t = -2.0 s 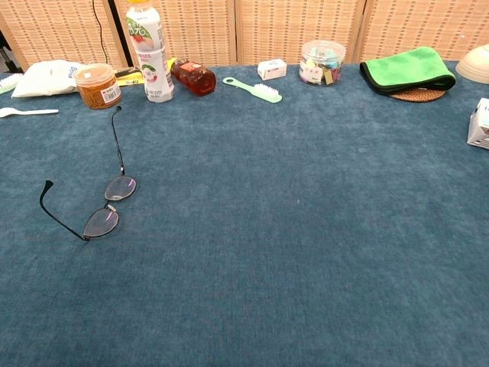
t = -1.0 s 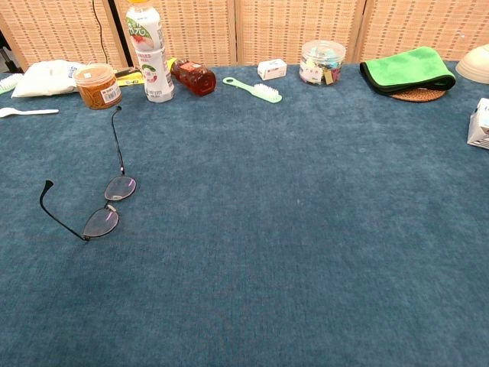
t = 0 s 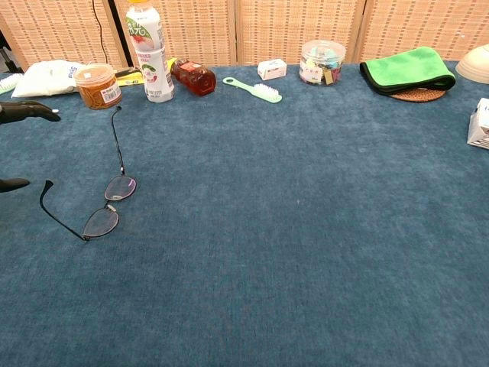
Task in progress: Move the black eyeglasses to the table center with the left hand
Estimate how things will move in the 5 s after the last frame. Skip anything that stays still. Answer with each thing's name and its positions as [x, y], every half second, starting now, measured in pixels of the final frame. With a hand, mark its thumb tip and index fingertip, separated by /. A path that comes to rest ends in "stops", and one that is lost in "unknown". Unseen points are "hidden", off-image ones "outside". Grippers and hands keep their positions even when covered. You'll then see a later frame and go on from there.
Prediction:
black eyeglasses: [98, 191] [98, 191] [107, 189] [120, 188] [123, 189] [126, 190] [127, 190] [136, 197] [147, 206] stops
left robot hand: [29, 182]/[60, 119] [98, 177]/[127, 119] [138, 183]/[169, 125] [186, 198]/[216, 141] [218, 203]/[245, 147] [235, 205]/[260, 151] [248, 207]/[272, 153] [254, 217]/[276, 162] [257, 205]/[278, 148] [204, 186]/[233, 124] [120, 189]/[164, 127]

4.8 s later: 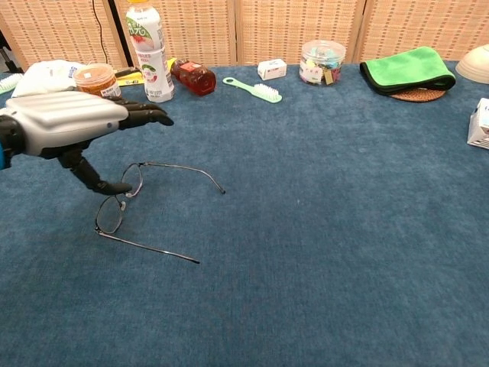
black eyeglasses: [147, 206] [147, 206] [148, 207] [151, 208] [167, 211] [181, 217] [183, 213] [167, 212] [168, 204] [173, 196] [175, 196]
left robot hand: [131, 187]/[173, 124] [102, 190]/[152, 132] [110, 195]/[159, 142] [119, 200]/[167, 151] [137, 209]/[186, 161] [151, 218]/[196, 178] [151, 216]/[184, 187] [142, 207]/[156, 190] [141, 200]/[154, 185] [143, 197]/[161, 178] [148, 202]/[174, 177]

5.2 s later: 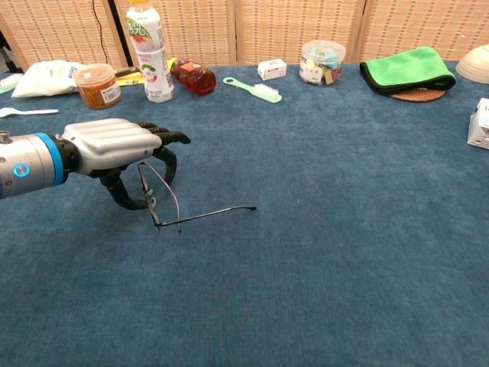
black eyeglasses: [174, 200] [180, 188] [189, 193] [198, 194] [205, 193] [206, 193] [206, 193] [206, 193] [207, 193] [214, 193] [224, 191]
left robot hand: [152, 203]/[167, 185] [159, 192]/[162, 178] [168, 201]/[199, 158] [190, 209]/[229, 149] [226, 208]/[265, 142] [232, 199]/[274, 136] [190, 197]/[246, 143] [173, 204]/[235, 155] [188, 206]/[247, 158] [211, 208]/[269, 159] [243, 210]/[298, 162]

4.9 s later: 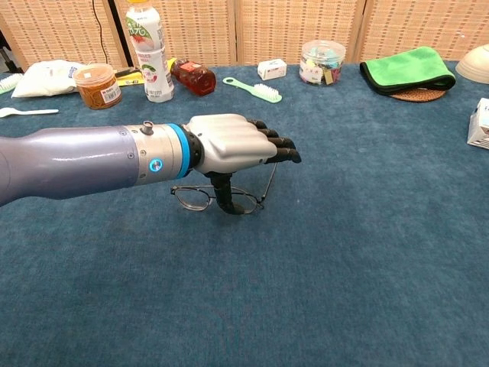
black eyeglasses: [225, 191] [222, 190] [219, 188] [217, 186] [218, 185] [215, 183] [212, 184] stops
left robot hand: [244, 210]/[300, 161] [236, 210]/[291, 165] [229, 207]/[285, 163] [223, 203]/[275, 161] [221, 201]/[268, 161] [224, 200]/[254, 171] [226, 197]/[236, 177] [223, 198]/[267, 154] [206, 197]/[247, 156] [204, 200]/[227, 172] [208, 201]/[218, 180]

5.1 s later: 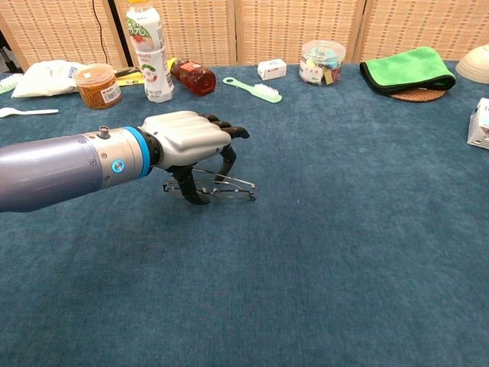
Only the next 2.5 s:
black eyeglasses: [209, 187] [211, 181] [209, 180] [219, 178] stops
left robot hand: [209, 201]/[216, 181] [210, 197]/[208, 181] [207, 194]/[207, 179] [197, 191]/[222, 163] [175, 188]/[206, 152] [154, 167]/[193, 113]

